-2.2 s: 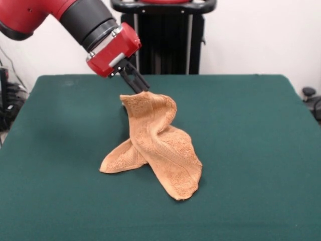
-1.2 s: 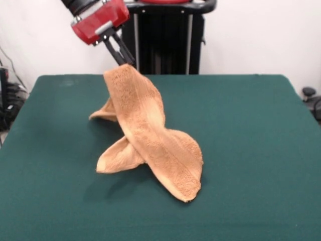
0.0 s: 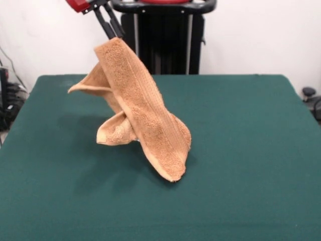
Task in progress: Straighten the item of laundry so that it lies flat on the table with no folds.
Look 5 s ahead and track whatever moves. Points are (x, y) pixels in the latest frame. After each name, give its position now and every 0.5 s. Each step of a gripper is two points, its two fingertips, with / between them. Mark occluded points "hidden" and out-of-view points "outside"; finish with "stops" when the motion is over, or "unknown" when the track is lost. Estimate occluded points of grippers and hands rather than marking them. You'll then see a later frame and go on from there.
orange towel: (136, 107) (127, 106) (91, 93) (59, 83) (47, 73) (40, 65) (44, 147) stops
gripper: (119, 35)/(119, 35) (110, 36)/(110, 36) (80, 23)/(80, 23) outside outside outside outside outside outside (102, 28)/(102, 28) (112, 25)/(112, 25)

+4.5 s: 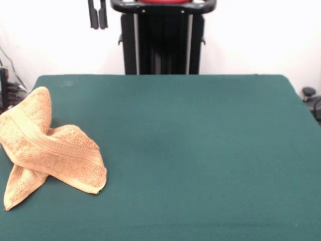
gripper: (102, 28)/(102, 28) (112, 25)/(112, 25) (117, 18)/(117, 18) (120, 31)/(120, 31) (132, 49)/(132, 49) (192, 60)/(192, 60) (241, 65)/(241, 65) (183, 68)/(183, 68) (68, 73)/(68, 73) (8, 63)/(8, 63) (12, 69)/(12, 69)

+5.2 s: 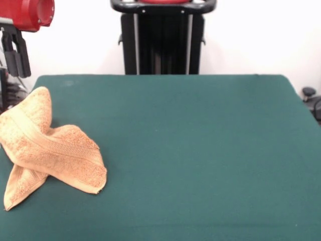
orange towel: (44, 147) (44, 147) (44, 147) (44, 147) (44, 147) (44, 147) (44, 147) (44, 147) (49, 145) (53, 144) (54, 144)
gripper: (19, 74)/(19, 74) (28, 88)/(28, 88) (26, 97)/(26, 97) (26, 107)/(26, 107) (31, 118)/(31, 118) (21, 140)/(21, 140) (27, 154)/(27, 154) (36, 152)/(36, 152) (48, 149)/(48, 149) (78, 144)/(78, 144) (100, 142)/(100, 142)

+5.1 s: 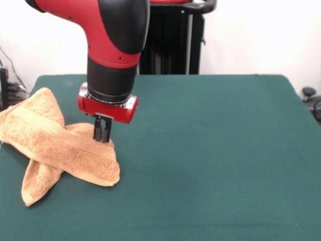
orange towel: (54, 144) (53, 143) (46, 142) (42, 141) (42, 141) (42, 141) (43, 145) (43, 148) (44, 148) (59, 147) (97, 145)
gripper: (101, 141)/(101, 141) (88, 133)/(88, 133) (40, 118)/(40, 118) (26, 112)/(26, 112) (27, 112)/(27, 112) (31, 114)/(31, 114) (39, 133)/(39, 133) (42, 148)/(42, 148) (44, 148)/(44, 148) (64, 145)/(64, 145) (108, 138)/(108, 138)

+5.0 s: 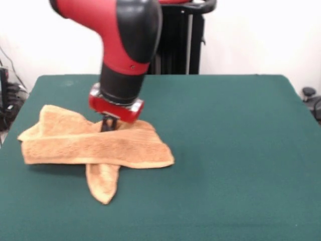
orange towel: (95, 146) (111, 142) (114, 142) stops
gripper: (104, 138)/(104, 138) (135, 128)/(135, 128) (148, 120)/(148, 120) (156, 111)/(156, 111) (141, 109)/(141, 109) (109, 116)/(109, 116) (98, 95)/(98, 95) (93, 82)/(93, 82) (89, 80)/(89, 80) (73, 78)/(73, 78) (58, 90)/(58, 90)

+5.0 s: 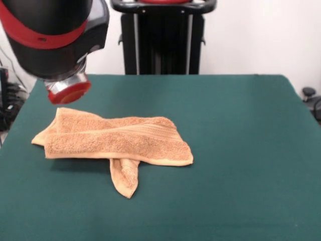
gripper: (56, 94)/(56, 94) (29, 152)/(29, 152) outside outside outside outside (11, 138)/(11, 138) (21, 145)/(21, 145) (28, 150)/(28, 150) (39, 150)/(39, 150) (54, 145)/(54, 145)

